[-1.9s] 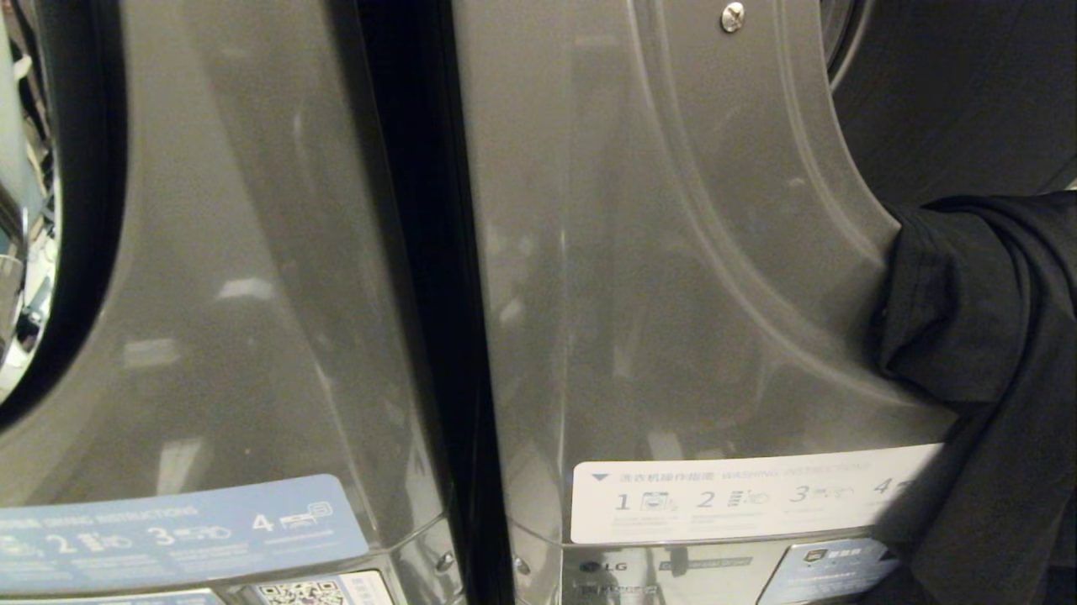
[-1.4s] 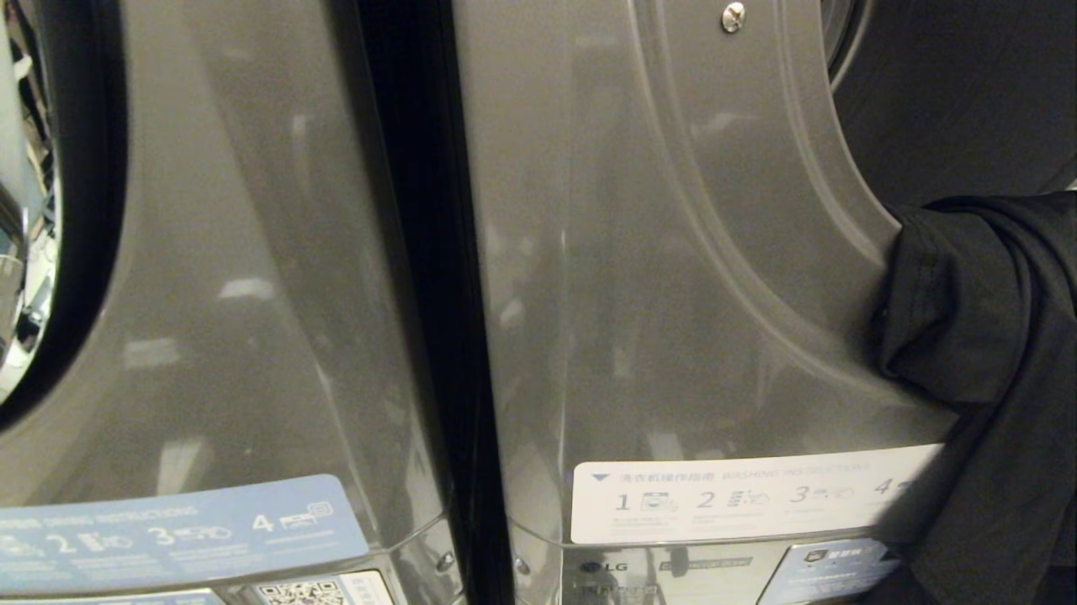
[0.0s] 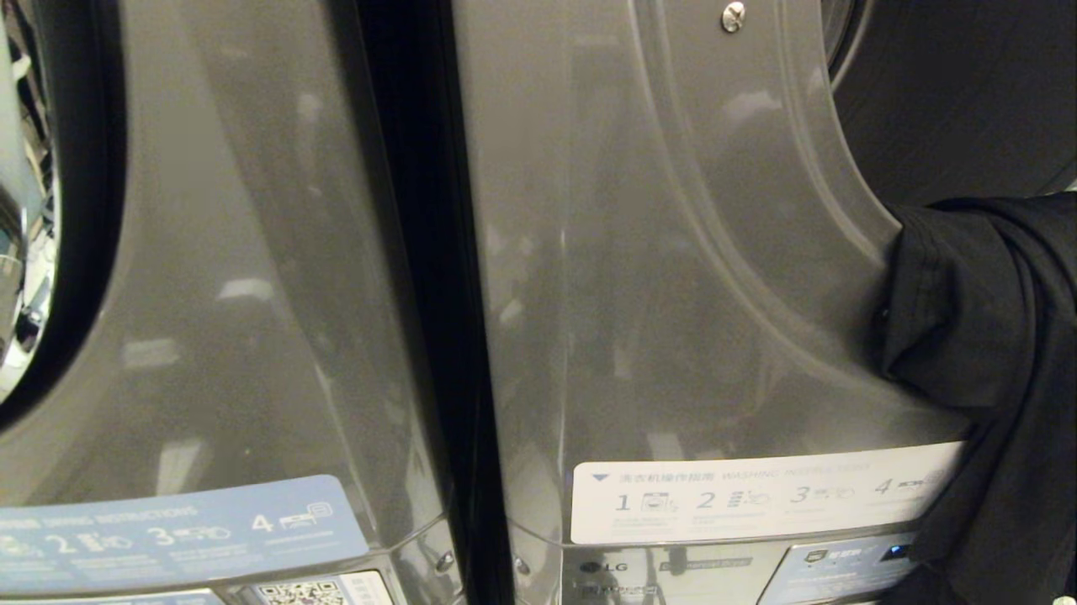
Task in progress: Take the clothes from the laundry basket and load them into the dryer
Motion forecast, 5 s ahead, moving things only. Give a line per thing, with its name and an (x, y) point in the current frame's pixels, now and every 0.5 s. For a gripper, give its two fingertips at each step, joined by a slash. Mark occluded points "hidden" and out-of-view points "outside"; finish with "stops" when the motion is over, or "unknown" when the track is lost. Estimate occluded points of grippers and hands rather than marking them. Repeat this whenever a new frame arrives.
black garment: (1003, 360) (1007, 278) (1012, 196) (976, 114) hidden hidden hidden hidden hidden hidden hidden

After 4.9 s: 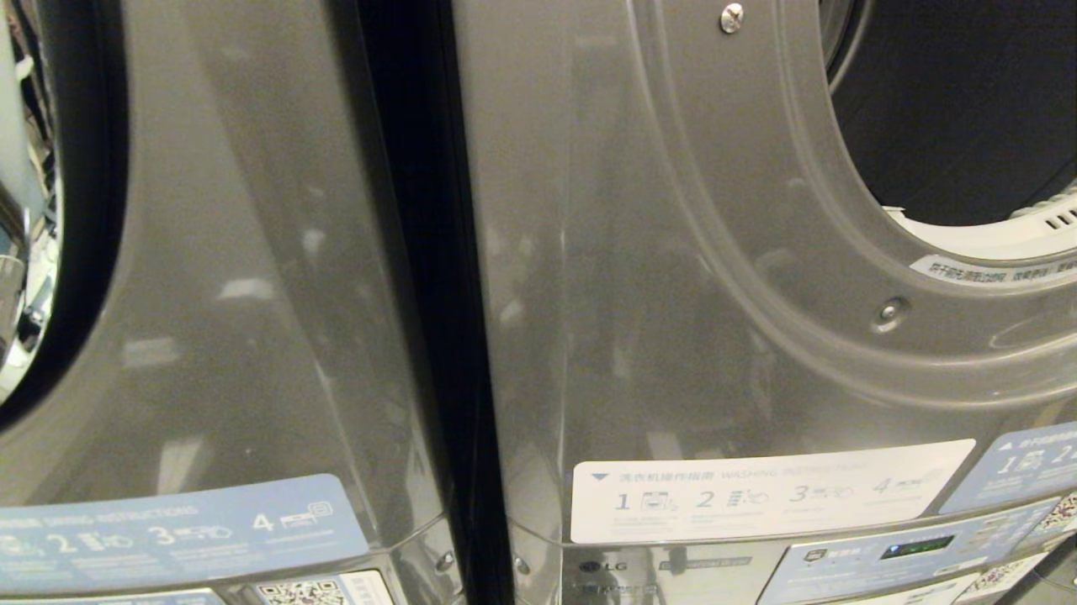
black garment: hidden hidden hidden hidden hidden hidden (734, 195) (630, 198) (549, 183) (486, 167) (431, 153)
round glass dryer door: hidden hidden hidden hidden hidden hidden hidden hidden (1026, 151) (965, 134) (883, 111)

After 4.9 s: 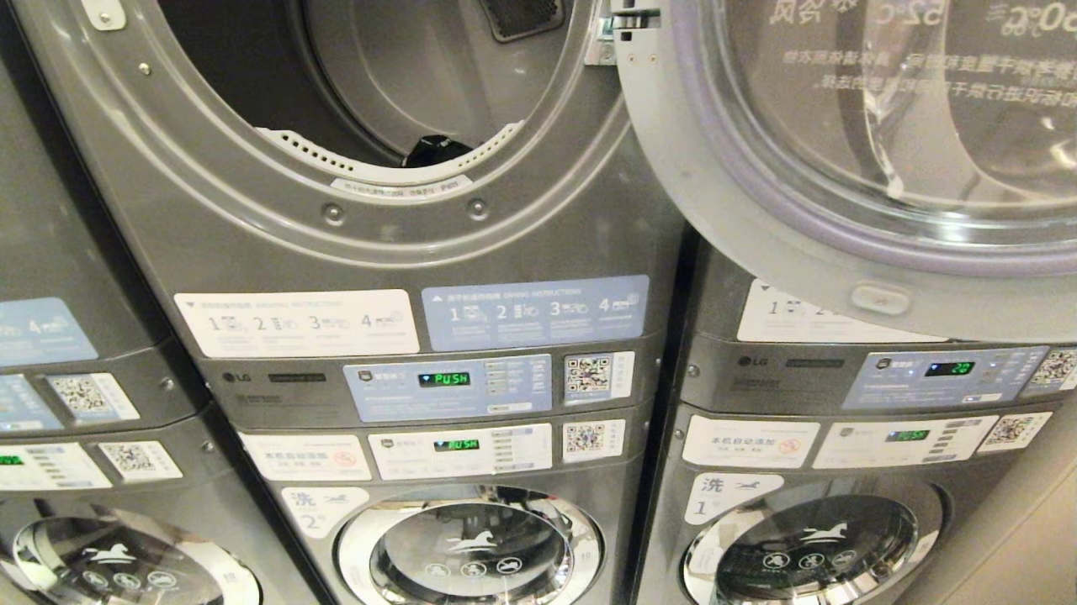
black garment: (436, 155) (402, 145) (385, 139) (380, 138) (380, 138) (380, 138) (380, 138) (380, 138) (380, 138) hidden hidden
round glass dryer door: (892, 114) (821, 89) (788, 79) (777, 77) (777, 77) (777, 77) (777, 77) (771, 87) (670, 108) (534, 107) (394, 102)
right gripper: outside outside outside outside outside (1048, 148)/(1060, 134) (1010, 134)/(1022, 122) (951, 153)/(963, 141) (996, 269)/(1015, 247) outside outside

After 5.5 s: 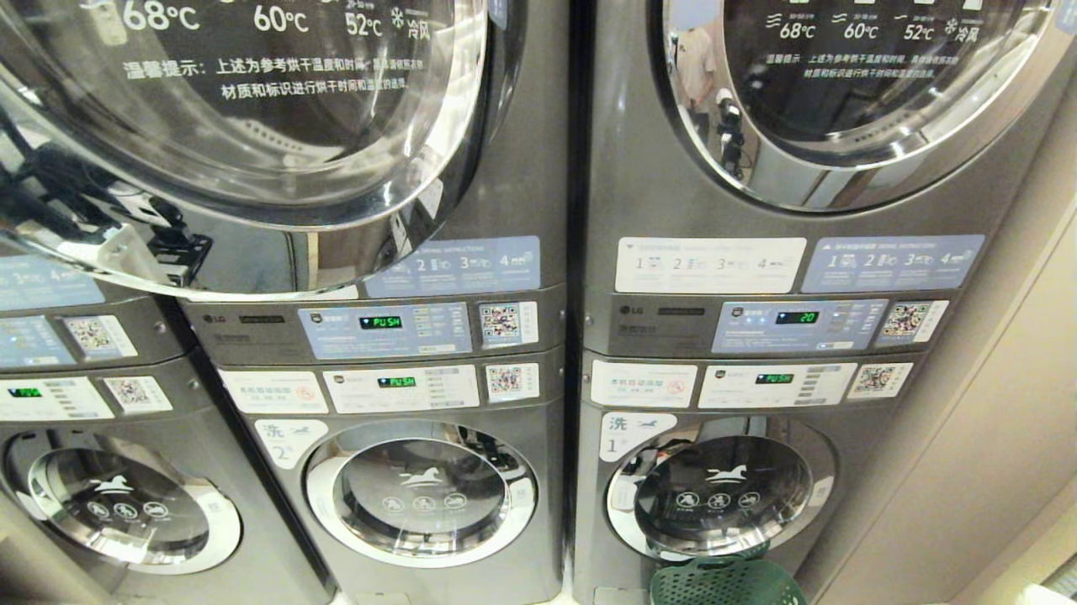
round glass dryer door: (244, 97) (245, 97) (246, 97) (246, 97) (246, 97) (239, 94) (236, 83) (244, 70) (270, 62) (276, 59) (283, 60)
left gripper: outside outside outside outside outside outside outside outside (102, 122)/(109, 133) (160, 174)/(166, 184) (181, 167)/(188, 177)

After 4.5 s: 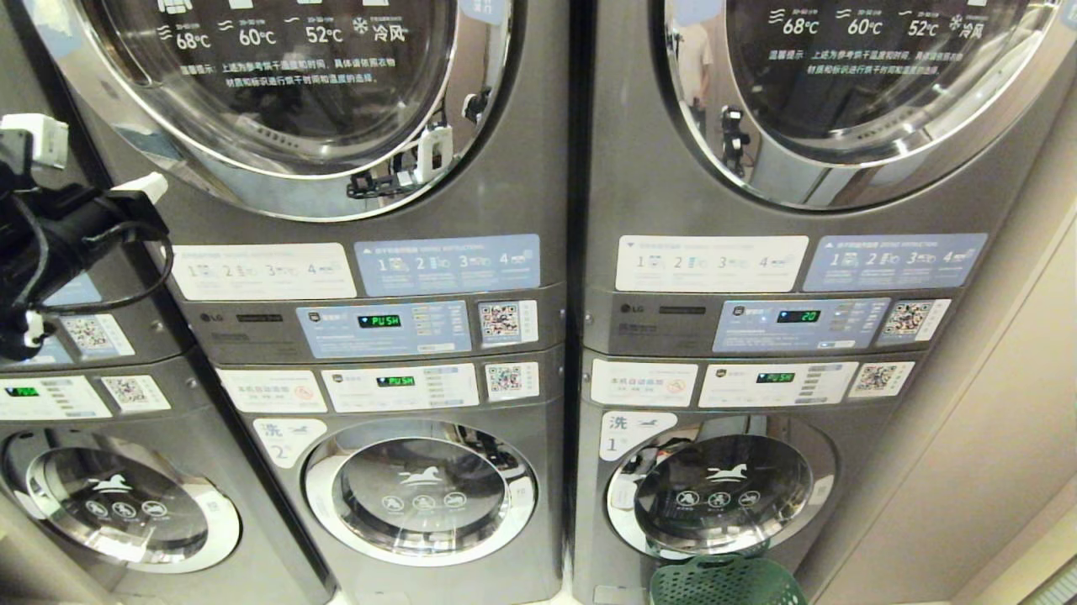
left gripper: (158, 175)/(165, 185) (180, 168)/(186, 177) (201, 161)/(208, 170) (215, 156)/(222, 165) outside outside outside outside outside outside outside

